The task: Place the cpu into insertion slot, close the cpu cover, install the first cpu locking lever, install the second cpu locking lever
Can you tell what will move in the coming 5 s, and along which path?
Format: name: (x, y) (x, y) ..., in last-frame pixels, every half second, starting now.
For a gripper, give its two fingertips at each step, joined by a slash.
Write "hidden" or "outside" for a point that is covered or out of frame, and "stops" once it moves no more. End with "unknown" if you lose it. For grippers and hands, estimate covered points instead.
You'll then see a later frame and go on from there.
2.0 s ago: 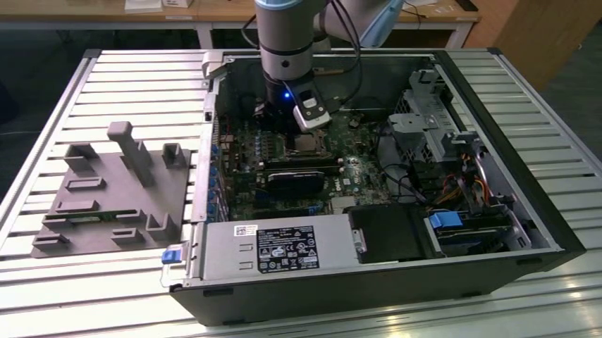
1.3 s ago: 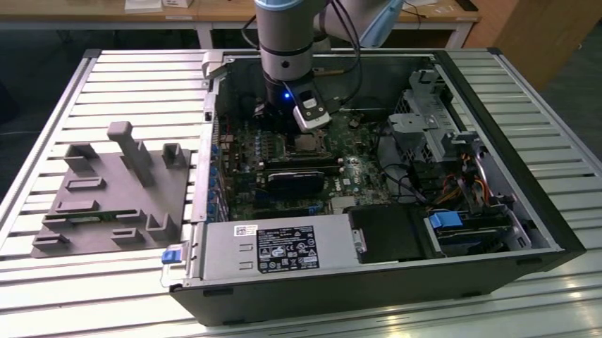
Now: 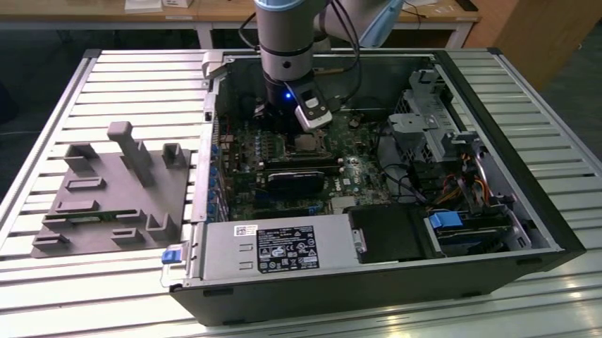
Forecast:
gripper: (292, 145)/(292, 145) (294, 144)/(294, 144) (294, 144)/(294, 144) (294, 143)/(294, 143) (294, 141)/(294, 141) (295, 141)/(295, 141) (299, 140)/(299, 140) (304, 140)/(303, 140) (306, 140)/(306, 140) (307, 137)/(306, 137) (307, 132)/(307, 132)

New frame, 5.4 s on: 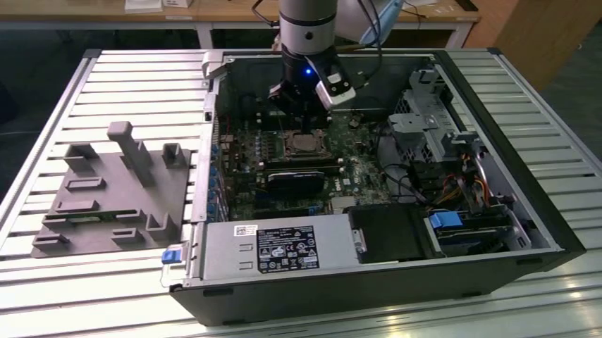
gripper: (307, 129)/(307, 129) (307, 129)/(307, 129) (307, 129)/(307, 129) (307, 129)/(307, 129) (305, 129)/(305, 129) (300, 129)/(300, 129) (294, 129)/(294, 129) (287, 130)/(287, 130) (281, 130)/(281, 130) (278, 129)/(278, 129) (276, 126)/(276, 126)

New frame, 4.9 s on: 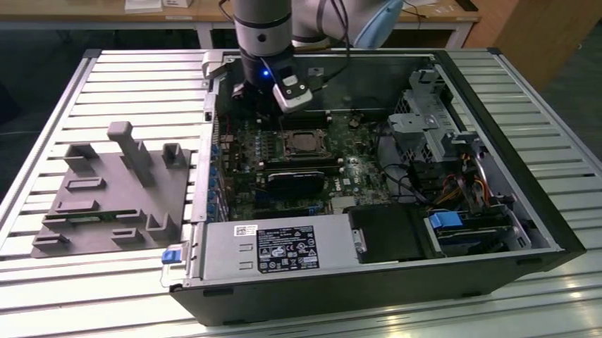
metal cpu locking lever: (280, 120) (280, 120) (280, 120) (280, 120) (280, 120) (280, 120) (281, 120) (284, 120) (291, 121) (297, 122) (300, 124)
gripper: (276, 127)/(276, 127) (275, 123)/(275, 123) (275, 120)/(274, 120) (274, 118)/(273, 118) (273, 116)/(273, 116) (272, 115)/(272, 115) (273, 114)/(273, 114) (277, 114)/(277, 114) (284, 114)/(284, 114) (290, 114)/(290, 114) (292, 114)/(292, 114)

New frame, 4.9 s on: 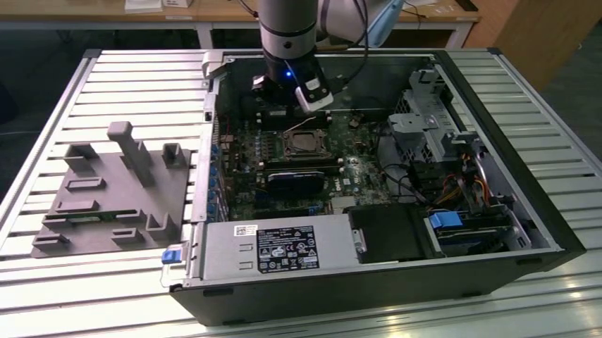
gripper: (292, 114)/(292, 114) (292, 114)/(292, 114) (294, 115)/(294, 115) (297, 115)/(297, 115) (300, 116)/(299, 116) (302, 117)/(302, 117) (302, 120)/(302, 120) (304, 121)/(304, 121) stops

